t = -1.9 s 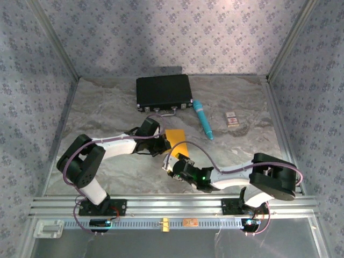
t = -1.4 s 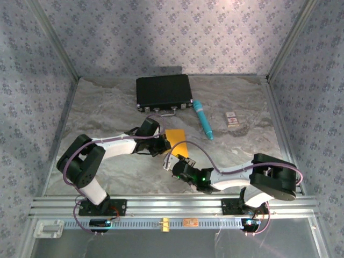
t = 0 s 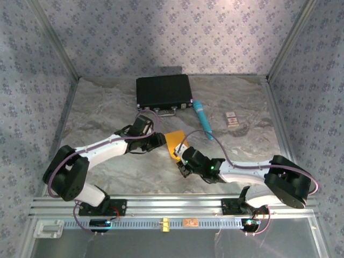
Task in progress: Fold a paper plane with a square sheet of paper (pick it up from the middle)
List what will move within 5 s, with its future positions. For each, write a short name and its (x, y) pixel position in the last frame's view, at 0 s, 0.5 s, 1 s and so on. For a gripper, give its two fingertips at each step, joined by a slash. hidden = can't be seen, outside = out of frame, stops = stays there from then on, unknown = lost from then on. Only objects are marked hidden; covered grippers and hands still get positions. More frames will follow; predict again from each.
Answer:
robot's left gripper: (158, 145)/(165, 142) (157, 143)/(163, 140) (161, 141)/(166, 138) (176, 134)/(178, 133) (177, 143)/(179, 143) stops
robot's right gripper: (179, 162)/(179, 162) (178, 163)/(178, 163) (176, 159)/(176, 159) (175, 160)/(175, 160) (176, 159)/(176, 159) (182, 158)/(182, 158) (182, 156)/(182, 156) stops

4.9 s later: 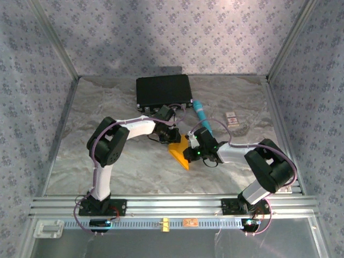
robot's left gripper: (178, 143)/(179, 143) (178, 143)/(180, 143) (178, 143)/(180, 143) (174, 140)/(177, 140) (177, 153)/(178, 153) (178, 150)/(178, 150) (177, 140)/(177, 140) stops

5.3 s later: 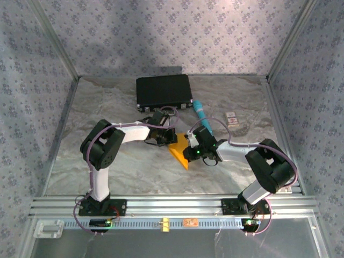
robot's left gripper: (176, 143)/(177, 143) (176, 143)/(177, 143) (175, 142)/(177, 142) (179, 150)/(179, 150) (179, 151)/(179, 151) (177, 155)/(177, 155) stops
robot's right gripper: (184, 155)/(184, 155) (184, 155)/(184, 155) (184, 155)/(184, 154) (184, 154)/(184, 154) (184, 154)/(184, 154) (184, 154)/(184, 154) (184, 151)/(189, 150) (180, 161)/(180, 161) (179, 162)/(179, 162) (181, 164)/(182, 164) (180, 164)/(180, 164)

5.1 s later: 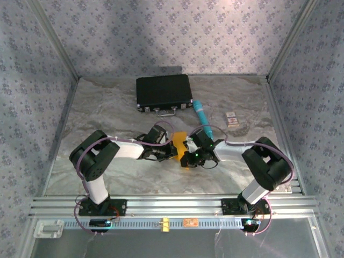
robot's left gripper: (177, 155)/(177, 154) (177, 155)/(177, 154) (177, 154)/(177, 154) (177, 154)/(177, 154) (177, 154)/(177, 154) (181, 156)/(181, 156) (176, 153)/(176, 153) (169, 149)/(169, 149) (164, 149)/(165, 149) (174, 148)/(174, 148) (171, 151)/(171, 151)
robot's right gripper: (181, 166)/(181, 166) (183, 167)/(183, 167) (187, 169)/(187, 169) (183, 160)/(183, 160) (184, 165)/(184, 165) (184, 164)/(184, 164) (183, 164)/(184, 164) (183, 164)/(184, 164) (183, 164)/(184, 164) (184, 164)/(184, 164) (180, 159)/(180, 159)

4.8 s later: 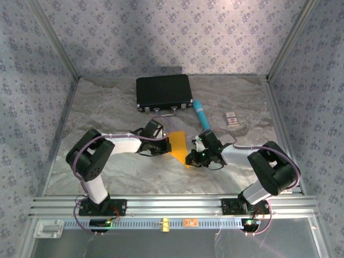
robot's left gripper: (171, 151)/(171, 151) (171, 151)/(171, 151) (171, 150)/(171, 150) (171, 151)/(171, 151) (171, 151)/(171, 151) (171, 151)/(171, 151) (172, 155)/(174, 155) (162, 147)/(168, 144) (165, 150)/(170, 146) stops
robot's right gripper: (185, 164)/(185, 164) (176, 160)/(176, 160) (176, 156)/(176, 156) (176, 158)/(176, 158) (185, 163)/(185, 163) (189, 166)/(189, 166) (191, 158)/(195, 159) (187, 153)/(191, 154) (188, 153)/(190, 153) (189, 152)/(190, 153) (190, 151)/(191, 151)

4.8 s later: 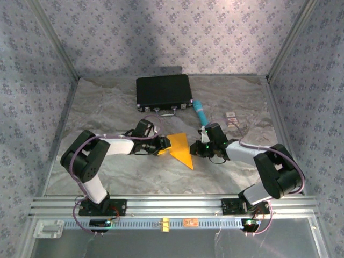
robot's left gripper: (166, 150)/(171, 147) (168, 148)/(172, 145) (168, 148)/(172, 145) (168, 148)/(173, 144) (169, 147)/(175, 143) (171, 147)/(175, 144) (173, 145)/(175, 144) (175, 144)/(175, 143) stops
robot's right gripper: (190, 152)/(191, 152) (190, 151)/(191, 151) (188, 150)/(191, 151) (189, 151)/(190, 151) (190, 150)/(191, 150) (191, 149)/(191, 150) (191, 148)/(198, 149) (187, 158)/(194, 154) (186, 161)/(192, 155) (187, 158)/(190, 155) (187, 158)/(189, 155)

